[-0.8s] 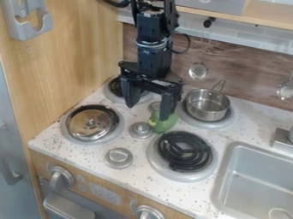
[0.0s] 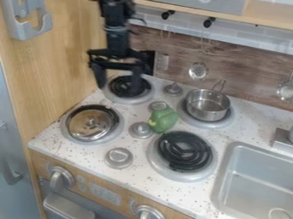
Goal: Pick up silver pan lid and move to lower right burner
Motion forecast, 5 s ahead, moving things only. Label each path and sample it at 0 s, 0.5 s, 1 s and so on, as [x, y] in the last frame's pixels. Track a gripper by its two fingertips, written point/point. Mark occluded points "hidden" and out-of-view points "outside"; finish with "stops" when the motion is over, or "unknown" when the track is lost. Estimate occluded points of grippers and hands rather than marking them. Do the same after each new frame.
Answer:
silver pan lid: [91, 125] [91, 125] [91, 125] [90, 125] [88, 124] [93, 123] [108, 116] [139, 126] [173, 142] [180, 147] [184, 150]
black robot gripper: [101, 88]/[135, 93] [89, 93]/[120, 90] [79, 110]/[110, 110] [71, 120]/[102, 122] [77, 121]/[100, 123] [87, 123]/[100, 123] [100, 113]/[112, 113] [130, 121]/[142, 122] [163, 136]/[174, 141] [172, 142]/[182, 146] [177, 145]/[186, 149]

